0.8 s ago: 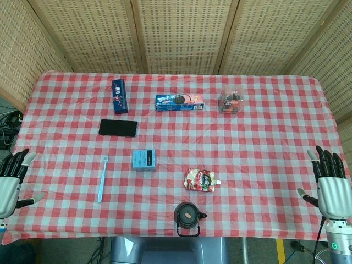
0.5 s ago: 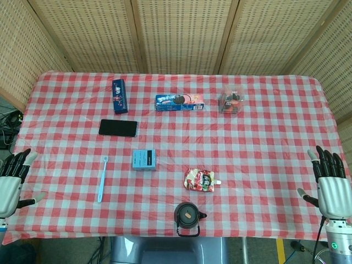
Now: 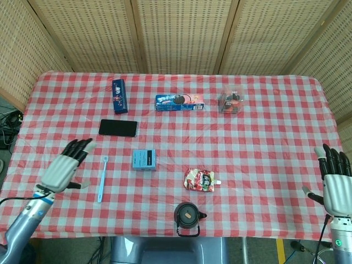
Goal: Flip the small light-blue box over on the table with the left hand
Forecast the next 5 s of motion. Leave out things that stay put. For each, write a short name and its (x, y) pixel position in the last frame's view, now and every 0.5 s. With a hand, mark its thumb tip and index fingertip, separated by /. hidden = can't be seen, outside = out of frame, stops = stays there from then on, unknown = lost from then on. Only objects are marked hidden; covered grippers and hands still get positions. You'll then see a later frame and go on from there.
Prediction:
small light-blue box: (144, 160) (144, 160) (144, 160) (141, 163) (140, 170) (139, 172) (138, 166) (138, 166) (136, 168) (135, 177) (136, 178)
left hand: (90, 183)/(96, 144) (139, 174)/(152, 139) (144, 170)/(151, 148) (141, 172)/(147, 149) (140, 175)/(150, 146) (140, 174)/(153, 139) (135, 176)/(150, 140) (135, 177)/(146, 150) (135, 176)/(144, 154) (134, 183)/(144, 162) (136, 182)/(144, 160)

